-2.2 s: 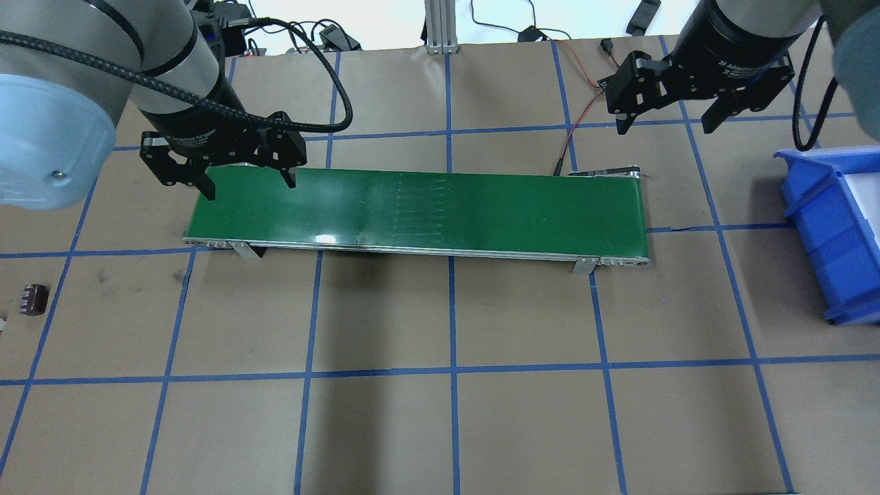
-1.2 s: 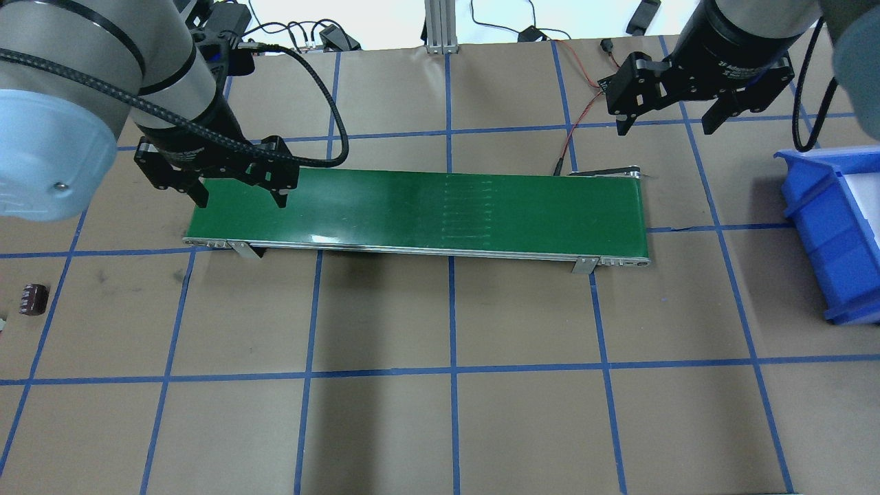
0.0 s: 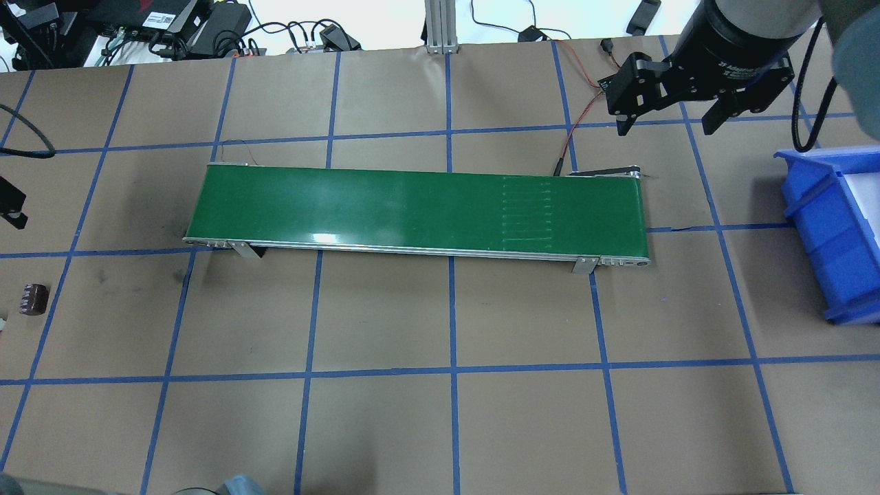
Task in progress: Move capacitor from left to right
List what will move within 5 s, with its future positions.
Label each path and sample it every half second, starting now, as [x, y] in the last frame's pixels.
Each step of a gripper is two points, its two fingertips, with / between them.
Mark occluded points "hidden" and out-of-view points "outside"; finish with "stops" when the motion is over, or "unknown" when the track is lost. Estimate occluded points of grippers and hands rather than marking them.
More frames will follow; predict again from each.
dark cylindrical capacitor: [34, 298] [34, 298] [34, 298] [34, 298] [36, 298] [39, 298] [39, 298] [35, 294] [40, 280] [87, 248] [152, 209]
robot's left gripper: outside/[20, 227] outside/[20, 240] outside/[43, 249] [5, 293]/[53, 279] [18, 306]/[63, 293] [31, 307]/[58, 299] [36, 307]/[53, 303] [31, 301]/[48, 296] [33, 292]/[51, 288] [68, 253]/[88, 252] [145, 210]/[164, 212]

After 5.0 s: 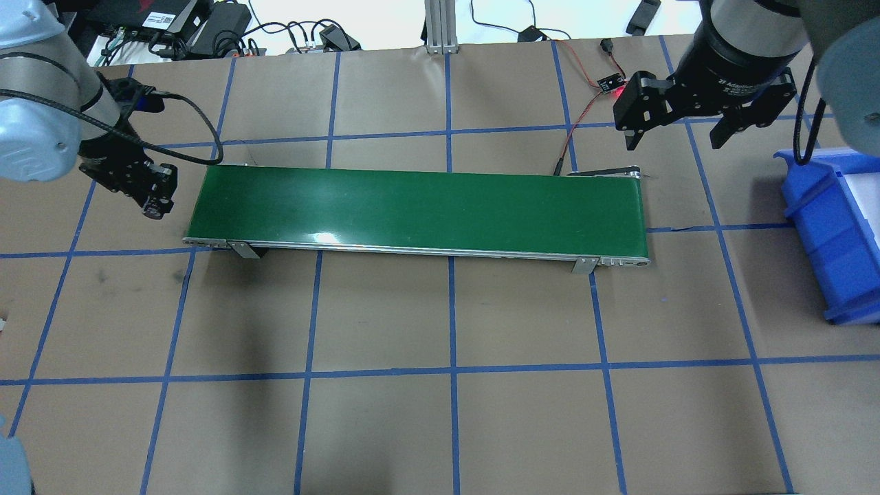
dark cylindrical capacitor: [155, 206] [197, 195] [228, 187] [236, 188] [253, 193] [278, 193] [302, 193] [326, 194] [349, 194] [373, 194] [398, 196]
robot's left gripper: [150, 208]/[169, 210] [204, 192]/[220, 195] [227, 190]/[242, 192] [227, 188]/[244, 189] [217, 182]/[257, 183] [213, 181]/[269, 177] [216, 185]/[284, 177] [211, 184]/[281, 176] [205, 181]/[276, 175] [205, 179]/[276, 179] [212, 175]/[282, 176]
robot's right gripper: [633, 141]/[711, 140] [631, 143]/[708, 143] [619, 172]/[691, 171] [606, 183]/[670, 181] [597, 170]/[655, 167] [590, 159]/[644, 157] [578, 160]/[628, 163] [572, 171]/[618, 179] [572, 186]/[618, 195] stops

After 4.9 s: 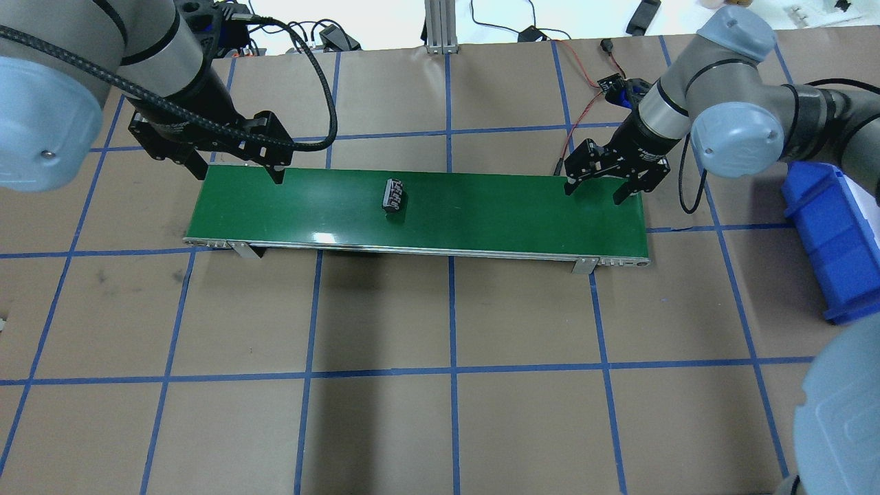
dark cylindrical capacitor: [393, 195] [419, 197] [446, 197] [469, 198] [493, 199] [519, 200] [546, 202] [573, 203] [631, 178] hidden hidden
robot's right gripper: [571, 189]/[616, 198] [569, 192]/[614, 201] [563, 192]/[609, 203] [559, 192]/[605, 203] [552, 193]/[598, 205] [530, 191]/[577, 206] [532, 190]/[577, 202] [565, 205]/[586, 207] [616, 181]/[636, 180] [770, 156]/[792, 151] outside

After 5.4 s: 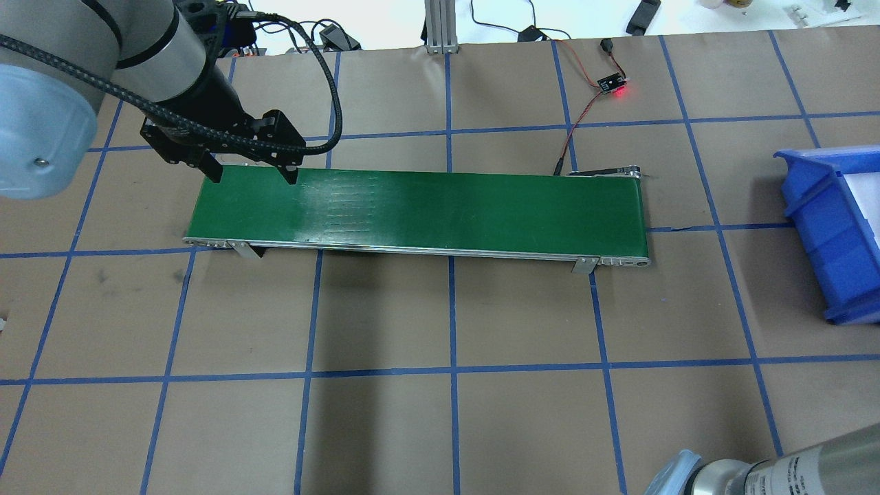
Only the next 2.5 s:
robot's right gripper: outside outside [865, 227]/[879, 220] outside outside [767, 141]/[831, 121]

